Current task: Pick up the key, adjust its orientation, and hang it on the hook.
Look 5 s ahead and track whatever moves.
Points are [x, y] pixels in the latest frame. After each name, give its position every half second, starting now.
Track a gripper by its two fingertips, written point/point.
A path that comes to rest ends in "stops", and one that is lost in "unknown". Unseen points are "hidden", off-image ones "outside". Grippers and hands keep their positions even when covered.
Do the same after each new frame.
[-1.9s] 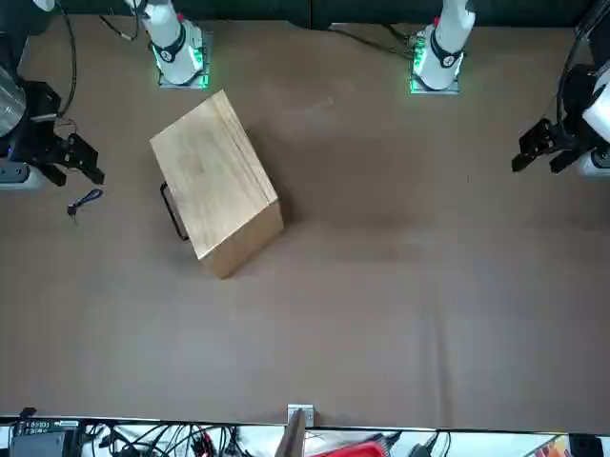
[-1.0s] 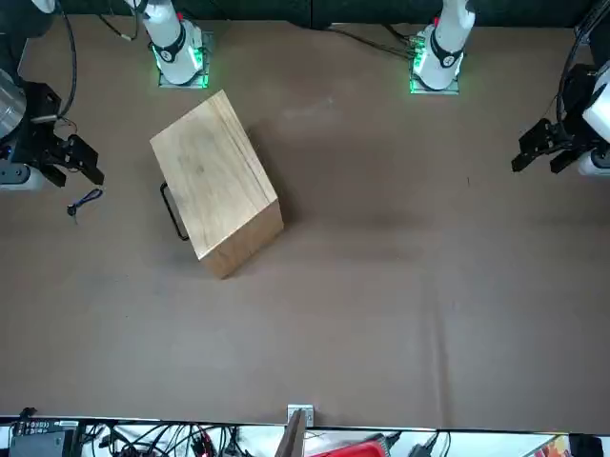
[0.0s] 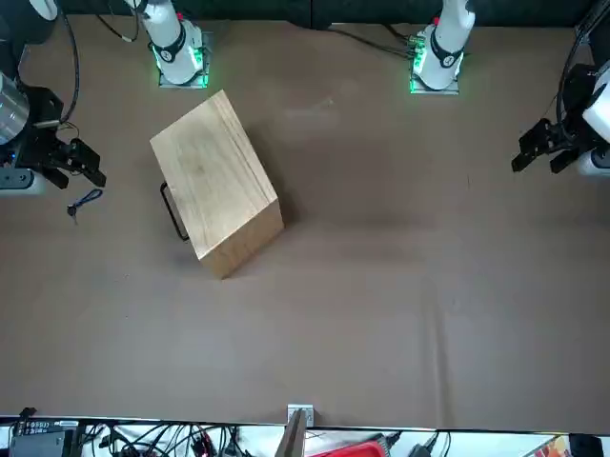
left gripper: [104, 185]/[66, 187] [98, 186]/[60, 186] [80, 186]/[51, 184] [61, 186]/[41, 182] [51, 183]/[36, 173] [45, 180]/[34, 160] [39, 176]/[31, 146] [49, 182]/[43, 150] [66, 193]/[61, 163] [81, 201]/[78, 172] [92, 204]/[89, 177]

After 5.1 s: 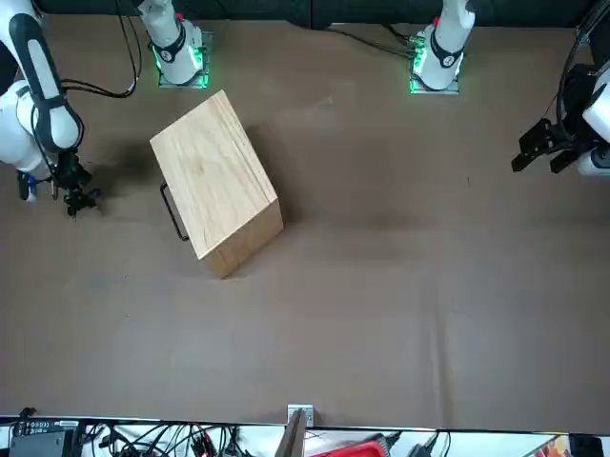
key with blue cord loop: [84, 202] [84, 202] [84, 202] [84, 202] [84, 203] [83, 204] [72, 200] [58, 204] [72, 219] [88, 233] [105, 251]
left gripper: [94, 205]/[91, 178] [97, 205]/[93, 178] [99, 208]/[94, 180] [100, 205]/[96, 188] [99, 202]/[97, 192] [98, 199]/[97, 194] [87, 196]/[87, 191] [76, 197]/[76, 192] [87, 207]/[87, 202] [99, 219]/[99, 215] [111, 234]/[111, 230]

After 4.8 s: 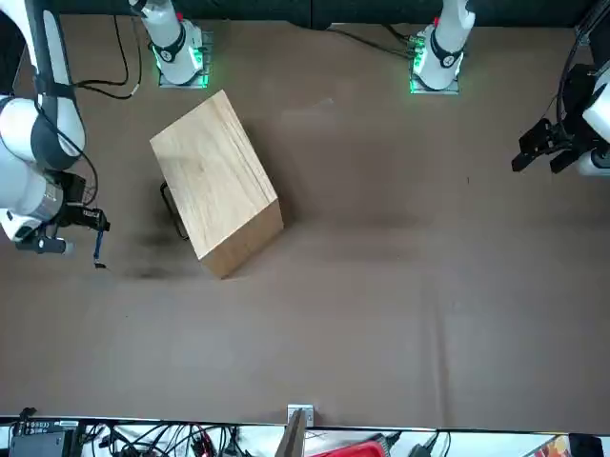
key with blue cord loop: [99, 245] [115, 264] [136, 277] [156, 276] [172, 273] [181, 270] [185, 269] [185, 268] [187, 264] stops
left gripper: [108, 228]/[108, 225] [118, 245]/[118, 241] [132, 257]/[132, 253] [143, 259]/[144, 255] [157, 259]/[158, 255] [165, 259]/[166, 255] [168, 259]/[169, 255] [169, 258]/[170, 254] [170, 254]/[171, 250] stops

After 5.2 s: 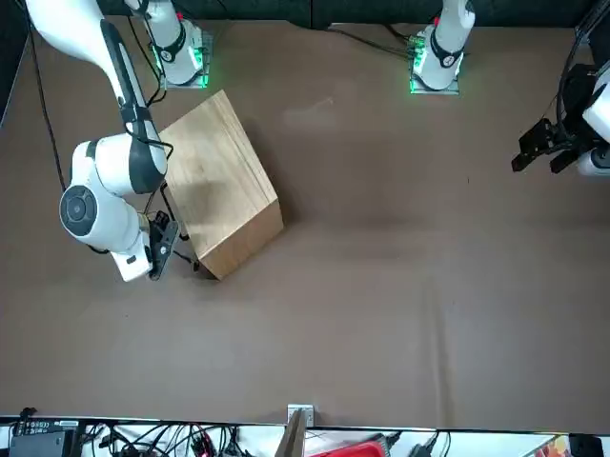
key with blue cord loop: [188, 260] [189, 260] [190, 260] [190, 260] [191, 260] [192, 260] [193, 261] [193, 261] [202, 268] [206, 271] [207, 271]
left gripper: [172, 250]/[173, 247] [173, 250]/[174, 247] [174, 250]/[175, 247] [174, 250]/[175, 247] [175, 250]/[176, 247] [176, 251]/[177, 247] [177, 251]/[177, 248] [177, 250]/[177, 248] [181, 243]/[173, 255] [180, 238]/[168, 260] [174, 237]/[160, 260]

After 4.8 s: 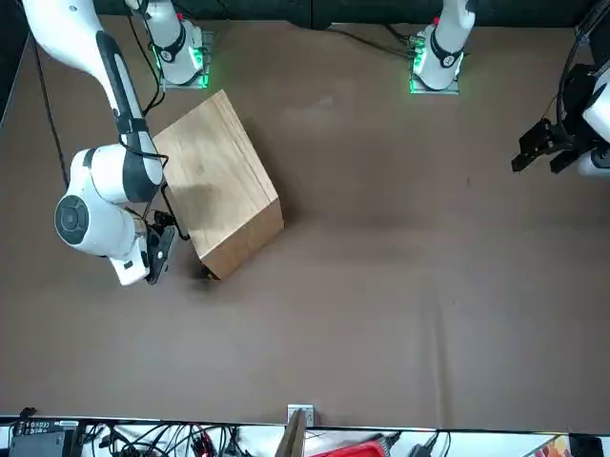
left gripper: [178, 236]/[166, 261] [171, 238]/[154, 259] [148, 244]/[128, 257] [132, 232]/[107, 241] [120, 220]/[92, 222] [109, 207]/[77, 202] [103, 190]/[71, 187] [98, 174]/[64, 171] stops

